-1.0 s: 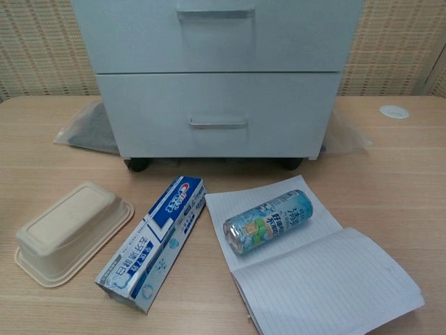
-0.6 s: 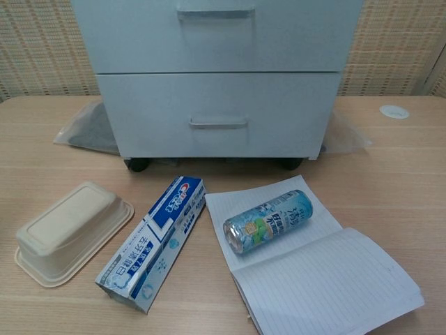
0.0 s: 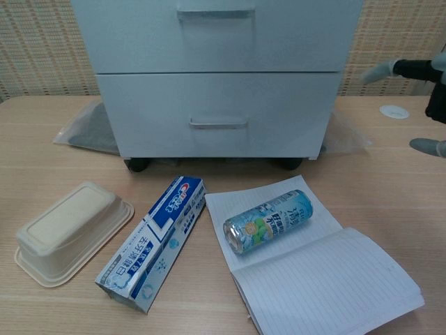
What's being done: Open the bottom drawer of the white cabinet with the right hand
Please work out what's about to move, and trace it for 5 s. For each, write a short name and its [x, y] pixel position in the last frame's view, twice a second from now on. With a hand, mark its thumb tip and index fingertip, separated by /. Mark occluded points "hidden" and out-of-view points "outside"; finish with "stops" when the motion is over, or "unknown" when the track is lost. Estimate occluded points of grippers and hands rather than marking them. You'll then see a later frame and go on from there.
white drawer with handle: [219, 114] [219, 114] [219, 114] [219, 114] [218, 119] [218, 125] [218, 132] [217, 139] [217, 146] [217, 151] [217, 151]
right robot hand: [411, 143]/[363, 81] [307, 152]/[261, 101] [278, 159]/[241, 114] [272, 163]/[238, 121] [272, 172]/[236, 131] [276, 186]/[236, 144] [282, 201]/[237, 158] [287, 218]/[237, 172] [292, 234]/[239, 186] [292, 242]/[233, 192] [307, 199]/[235, 135]

